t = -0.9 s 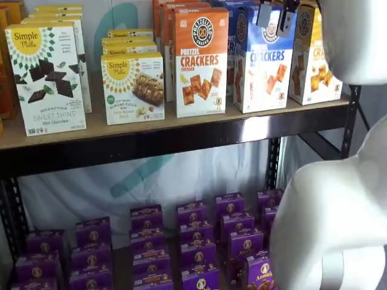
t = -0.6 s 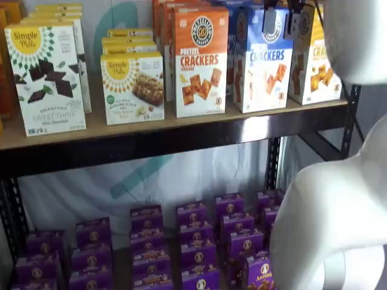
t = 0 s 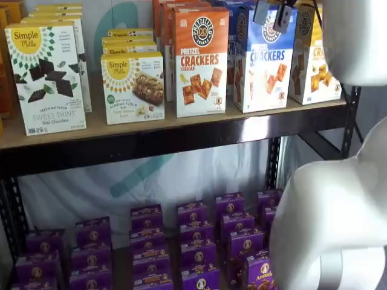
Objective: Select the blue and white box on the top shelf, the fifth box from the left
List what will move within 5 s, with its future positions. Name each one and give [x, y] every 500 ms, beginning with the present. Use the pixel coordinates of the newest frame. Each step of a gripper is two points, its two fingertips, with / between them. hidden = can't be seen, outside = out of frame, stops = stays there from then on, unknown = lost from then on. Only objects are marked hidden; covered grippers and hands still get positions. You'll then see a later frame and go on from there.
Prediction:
robot gripper: [259, 23]/[279, 31] [247, 7]/[259, 22] [252, 0]/[257, 9] [257, 5]/[262, 15] [259, 11]/[265, 20] [258, 15]/[264, 24] [260, 21]/[266, 28] [261, 26]/[268, 33] [261, 29]/[268, 35] stops

